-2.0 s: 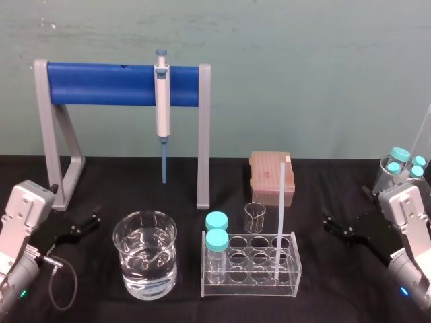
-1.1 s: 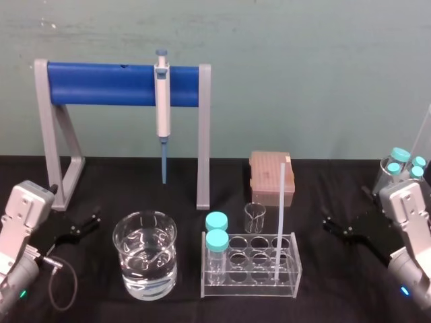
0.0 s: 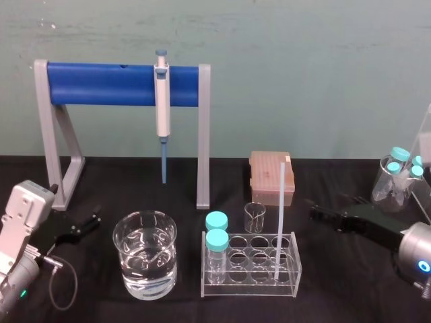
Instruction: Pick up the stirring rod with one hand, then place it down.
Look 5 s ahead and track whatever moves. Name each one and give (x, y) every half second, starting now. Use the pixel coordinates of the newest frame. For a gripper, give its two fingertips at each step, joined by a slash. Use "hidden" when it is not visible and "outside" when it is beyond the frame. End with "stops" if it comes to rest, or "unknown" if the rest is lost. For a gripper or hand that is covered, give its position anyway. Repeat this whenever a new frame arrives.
white stirring rod: (279, 221) (279, 221) (279, 221) (279, 221) (279, 221) (280, 220) (280, 216) (281, 212) (287, 193) (295, 174) (305, 158)
robot's right gripper: (305, 201)/(336, 196) (283, 197)/(310, 194) (271, 197)/(297, 196) (264, 197)/(289, 196) (259, 197)/(279, 195) (267, 196)/(274, 196) (272, 195)/(275, 195) (271, 189)/(273, 189) (273, 176)/(275, 175) (284, 150)/(286, 149) (294, 137)/(297, 135)

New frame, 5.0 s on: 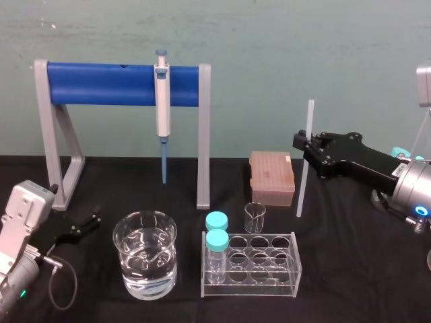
white stirring rod: (305, 158) (304, 159) (304, 160) (304, 160) (304, 160) (304, 160) (304, 160) (303, 157) (299, 161) (291, 173) (285, 184)
robot's right gripper: (294, 137)/(297, 135) (293, 138)/(296, 136) (293, 139)/(296, 137) (293, 139)/(296, 137) (293, 139)/(296, 137) (293, 139)/(296, 137) (293, 139)/(296, 137) (293, 138)/(296, 136) (290, 136)/(293, 134) (280, 155)/(282, 153) (275, 164)/(277, 162)

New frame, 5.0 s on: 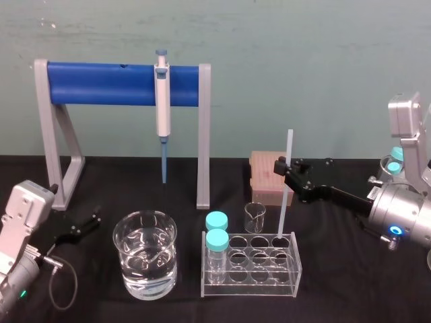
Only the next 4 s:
white stirring rod: (285, 184) (288, 194) (286, 197) (282, 206) (281, 214) (282, 218) (283, 216) (283, 215) (282, 220)
robot's right gripper: (275, 164)/(277, 162) (279, 173)/(281, 171) (276, 179)/(278, 177) (270, 189)/(272, 186) (271, 197)/(273, 195) (271, 202)/(273, 200) (265, 206)/(278, 193) (263, 210)/(284, 188) (290, 188)/(316, 168)

